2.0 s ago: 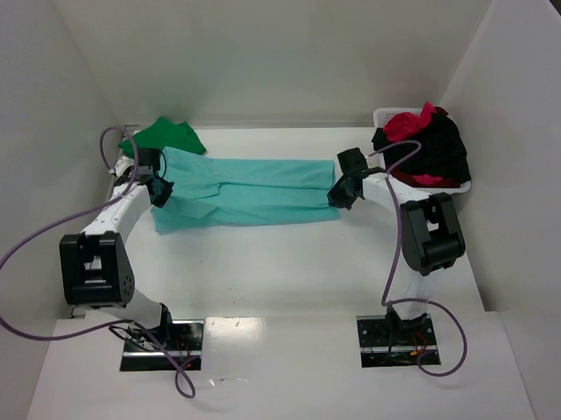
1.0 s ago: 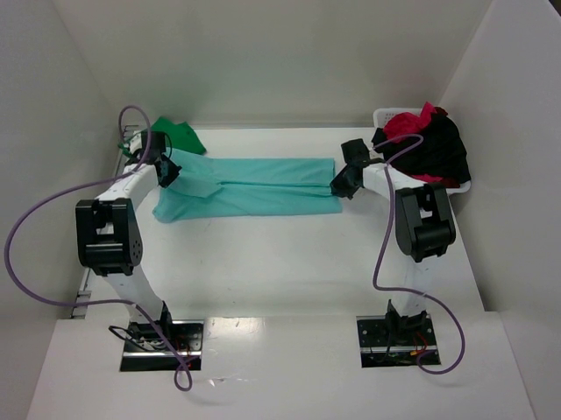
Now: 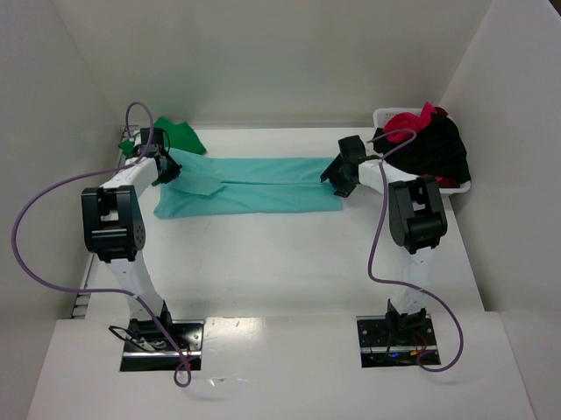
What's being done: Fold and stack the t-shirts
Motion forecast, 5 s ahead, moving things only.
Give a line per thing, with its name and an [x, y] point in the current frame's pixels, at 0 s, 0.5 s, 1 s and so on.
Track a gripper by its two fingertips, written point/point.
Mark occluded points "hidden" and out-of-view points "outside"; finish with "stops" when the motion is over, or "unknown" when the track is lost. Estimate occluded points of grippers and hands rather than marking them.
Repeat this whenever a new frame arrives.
robot's left gripper: [174, 176]/[176, 175] [173, 168]/[186, 158] [176, 197]/[190, 184] [182, 197]/[192, 186] [183, 193]/[190, 184] [183, 190]/[188, 182] [183, 186]/[188, 178] [183, 184]/[188, 176] [182, 187]/[188, 179] [185, 186]/[185, 186] [183, 173]/[183, 173]
robot's right gripper: [324, 182]/[336, 193] [325, 172]/[339, 185] [324, 171]/[339, 183] [328, 170]/[343, 183] [328, 174]/[343, 187] stops

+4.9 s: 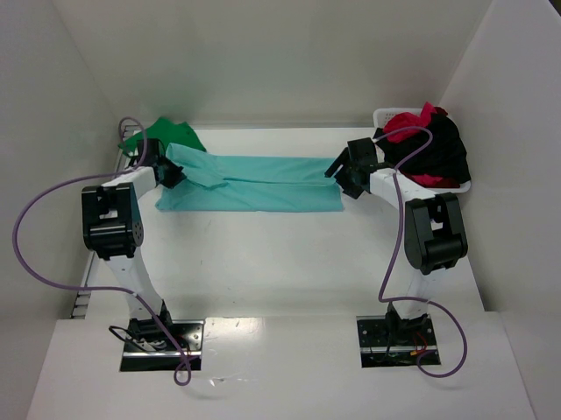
teal t-shirt: [245, 183] [245, 182] [246, 183] [246, 183] [246, 183] [245, 184] [238, 190] [231, 205] [231, 225] [232, 239] [242, 240]
robot's left gripper: [184, 176]/[184, 176] [185, 157]/[185, 157] [184, 163]/[197, 146] [174, 165]/[192, 148] [177, 170]/[194, 153] [176, 172]/[194, 155] [176, 171]/[193, 154] [175, 173]/[193, 157] [171, 184]/[191, 169] [181, 203]/[203, 191] [201, 196]/[225, 190]
robot's right gripper: [328, 176]/[344, 190] [328, 176]/[345, 190] [329, 175]/[346, 190] [314, 132]/[337, 140] [294, 178]/[311, 160] [298, 194]/[312, 175] [294, 194]/[308, 174] [264, 227]/[274, 204] [254, 269]/[264, 245] [256, 289]/[268, 267] [256, 295]/[268, 273]

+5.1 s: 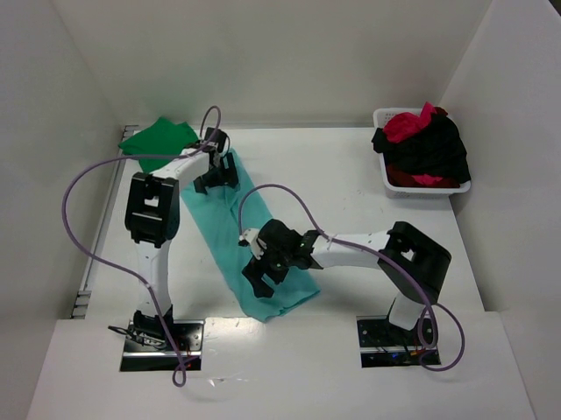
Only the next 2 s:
teal t-shirt: [246, 239] [266, 237] [278, 231] stops
robot's left gripper: [208, 193]/[233, 187] [240, 182]/[264, 179] [267, 174]/[290, 172] [253, 165]/[276, 162] [230, 127]/[262, 128]
robot's right gripper: [256, 295]/[269, 273] [253, 282]/[270, 260] [262, 253]/[284, 236] [279, 228]/[304, 217] [300, 201]/[326, 198]

